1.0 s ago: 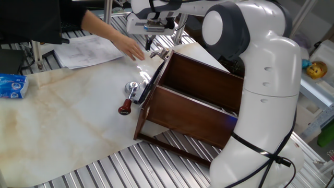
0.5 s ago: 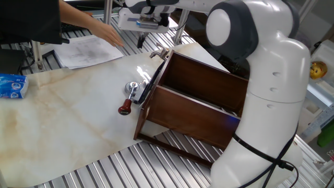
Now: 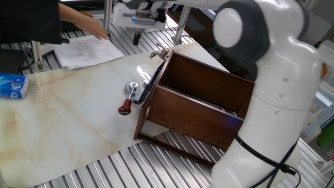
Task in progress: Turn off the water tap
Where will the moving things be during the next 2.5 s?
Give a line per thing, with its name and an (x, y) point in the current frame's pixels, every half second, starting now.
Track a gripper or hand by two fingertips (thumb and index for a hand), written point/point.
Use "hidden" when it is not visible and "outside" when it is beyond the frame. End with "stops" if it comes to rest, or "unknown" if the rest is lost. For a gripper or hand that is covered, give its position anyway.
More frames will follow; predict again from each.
human hand: (105, 33)/(108, 39) (94, 26)/(97, 32) (84, 19)/(86, 25) (74, 13)/(75, 17) (81, 17)/(80, 21) (80, 18)/(79, 22)
gripper: (135, 45)/(135, 45) (134, 40)/(134, 40) (137, 40)/(137, 40) (148, 35)/(148, 35) (151, 31)/(151, 31) (152, 29)/(152, 29)

